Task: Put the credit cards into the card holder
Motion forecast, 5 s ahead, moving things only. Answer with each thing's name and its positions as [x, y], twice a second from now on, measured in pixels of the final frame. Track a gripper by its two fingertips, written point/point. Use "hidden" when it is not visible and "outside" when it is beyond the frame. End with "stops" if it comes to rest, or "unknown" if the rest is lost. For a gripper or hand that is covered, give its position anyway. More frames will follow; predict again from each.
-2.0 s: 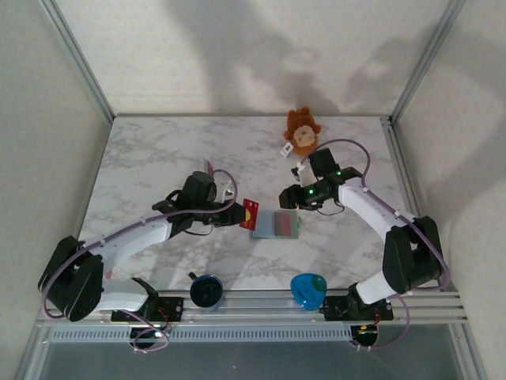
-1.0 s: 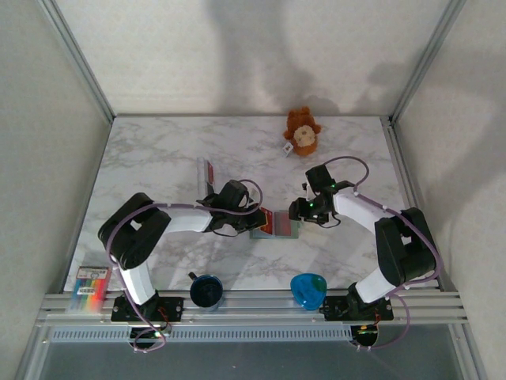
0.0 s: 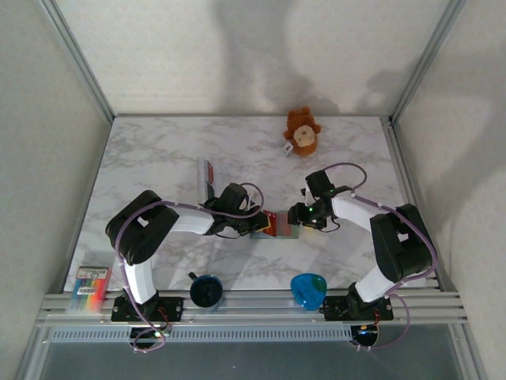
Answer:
red credit card: [269, 223] [269, 222] [268, 222] [263, 222] [260, 221] [257, 221] [253, 219] stops
green card holder: [274, 224] [273, 224] [271, 224] [264, 223] [262, 223] [259, 222] stops
robot's left gripper: [269, 225]/[269, 225] [270, 224]/[270, 224] [269, 226]/[273, 224] [260, 223]/[269, 219] [262, 219]/[273, 216] [260, 219]/[272, 217] [251, 217]/[264, 216] [248, 214]/[260, 212] [246, 213]/[259, 211] [245, 214]/[258, 213] [254, 216]/[265, 214]
robot's right gripper: [291, 222]/[304, 225] [289, 221]/[298, 224] [288, 221]/[297, 223] [296, 214]/[309, 217] [298, 214]/[311, 218] [298, 216]/[311, 219] [299, 216]/[312, 219] [296, 217]/[309, 220] [294, 220]/[307, 223] [289, 221]/[302, 224] [287, 219]/[298, 222]

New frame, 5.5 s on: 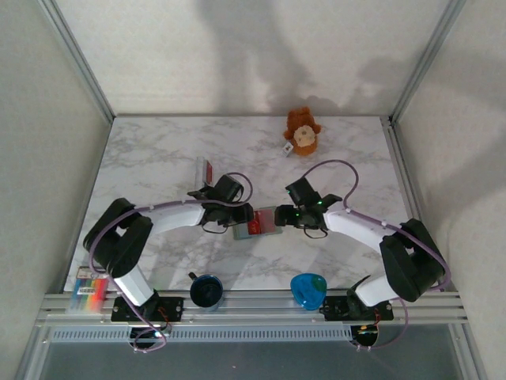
red credit card: [254, 222] [255, 222] [259, 222] [264, 221] [268, 221] [269, 220] [271, 219] [272, 216] [275, 214] [277, 211] [279, 210]
green card holder: [257, 222] [256, 223] [257, 223] [260, 223] [263, 223] [264, 222] [266, 221] [267, 220] [270, 217] [273, 214] [274, 212]
robot's left gripper: [239, 219]/[250, 216] [219, 215]/[229, 211] [215, 214]/[225, 210] [222, 214]/[229, 211] [241, 216]/[243, 215] [250, 221]/[251, 220] [249, 222]/[249, 222] stops
robot's right gripper: [280, 219]/[302, 220] [246, 220]/[272, 212] [250, 223]/[272, 215] [256, 224]/[275, 218] [262, 221]/[281, 216] [260, 225]/[284, 219] [263, 226]/[286, 219] [268, 223]/[291, 217] [265, 221]/[289, 215] [267, 221]/[289, 214] [275, 216]/[297, 212]

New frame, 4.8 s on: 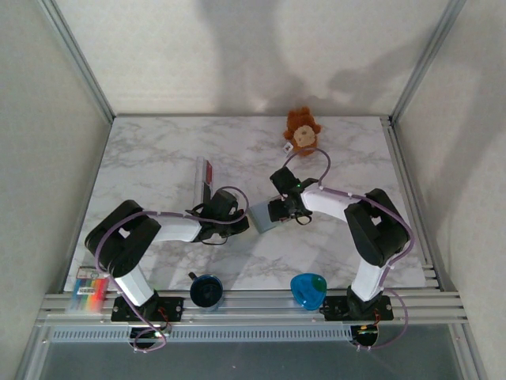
red credit card: [279, 210] [280, 209] [280, 209] [281, 209] [281, 209] [281, 208] [282, 211] [284, 218] [285, 222] stops
green card holder: [274, 212] [274, 212] [274, 213] [274, 214] [274, 214] [274, 214] [274, 215] [275, 220] stops
robot's left gripper: [247, 224]/[247, 224] [245, 224]/[246, 224] [257, 212]/[257, 212] [255, 219]/[256, 218] [254, 219]/[254, 219] [252, 220]/[252, 220] [249, 222]/[249, 222] [243, 197]/[249, 196] [182, 186]/[194, 178] [180, 193]/[186, 185] [178, 179]/[184, 171]
robot's right gripper: [276, 215]/[298, 211] [274, 217]/[293, 215] [275, 209]/[297, 206] [271, 210]/[292, 201] [267, 205]/[288, 192] [271, 210]/[289, 199] [273, 209]/[289, 201] [280, 222]/[306, 222] [290, 193]/[317, 196] [230, 190]/[248, 191] [199, 173]/[213, 176]

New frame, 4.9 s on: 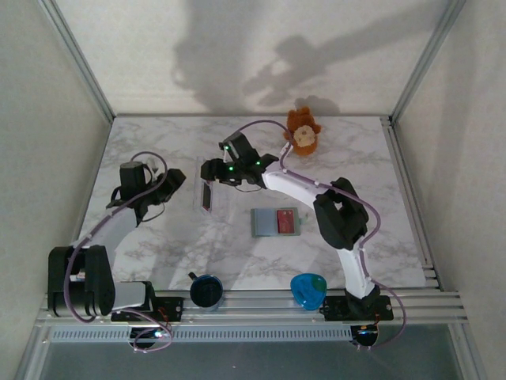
red credit card with black stripe: [209, 172] [207, 172] [206, 171] [205, 171] [206, 171] [222, 179] [248, 194] [274, 209] [283, 217] [281, 220] [280, 220]
robot's left gripper: [177, 185]/[184, 176] [181, 180]/[184, 175] [183, 182]/[186, 178] [185, 181]/[188, 177] [185, 181]/[189, 177] [182, 178]/[187, 173] [198, 178]/[204, 173] [240, 211]/[247, 208] [253, 222]/[258, 220] stops
robot's right gripper: [203, 175]/[216, 178] [195, 170]/[209, 175] [195, 169]/[204, 174] [201, 171]/[202, 172] [209, 172]/[209, 172] [215, 171]/[215, 171] [255, 171]/[255, 171] [298, 216]/[298, 216] [288, 220]/[288, 220] stops

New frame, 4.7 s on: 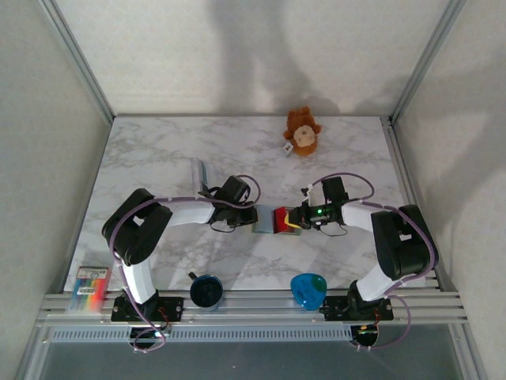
red credit card: [286, 221] [286, 221] [286, 221] [286, 219] [285, 218] [283, 218] [283, 219] [283, 220] [283, 220] [267, 222] [266, 227]
red credit card with black stripe: [281, 220] [279, 220] [280, 219] [279, 217] [274, 217] [268, 217] [266, 218] [266, 220] [265, 220] [249, 221] [249, 223]
green card holder: [277, 220] [277, 220] [277, 220] [277, 219] [276, 218] [275, 218] [275, 220] [275, 221] [274, 221] [258, 222] [257, 226]
robot's left gripper: [254, 219]/[255, 219] [254, 219]/[255, 219] [254, 219]/[255, 219] [254, 220]/[256, 219] [255, 220]/[256, 219] [254, 219]/[255, 219] [250, 217]/[254, 216] [238, 206]/[245, 205] [222, 215]/[233, 213] [227, 224]/[239, 222] [228, 232]/[240, 230]
robot's right gripper: [286, 222]/[286, 222] [286, 222]/[286, 222] [287, 222]/[287, 222] [287, 219]/[287, 219] [280, 221]/[280, 221] [272, 220]/[272, 220] [272, 220]/[277, 222] [287, 212]/[301, 214] [299, 219]/[305, 220] [286, 222]/[286, 222] [286, 229]/[286, 229]

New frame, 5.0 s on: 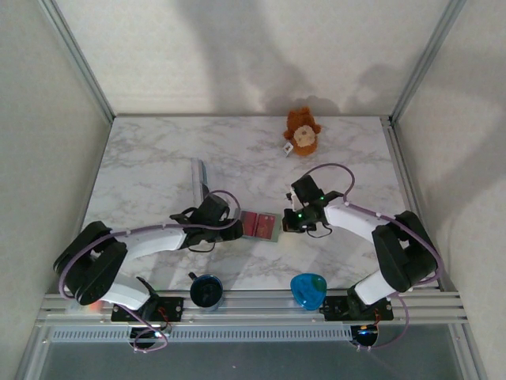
green card holder: [257, 226] [259, 226] [263, 225] [267, 226] [269, 226] [269, 226] [268, 226] [268, 226] [268, 226] [269, 232] [269, 231]
robot's left gripper: [228, 232]/[240, 230] [232, 233]/[240, 231] [246, 223]/[252, 222] [261, 239]/[268, 239] [263, 238]/[270, 238] [257, 229]/[267, 228] [251, 224]/[259, 223] [251, 230]/[259, 229] [253, 232]/[259, 230] [258, 243]/[263, 240] [258, 241]/[261, 240]
robot's right gripper: [285, 228]/[285, 228] [285, 230]/[285, 230] [279, 233]/[279, 233] [281, 233]/[284, 234] [283, 229]/[286, 230] [283, 228]/[283, 228] [281, 228]/[285, 228] [284, 227]/[286, 227] [285, 228]/[285, 228] [276, 227]/[276, 227] [273, 231]/[273, 231]

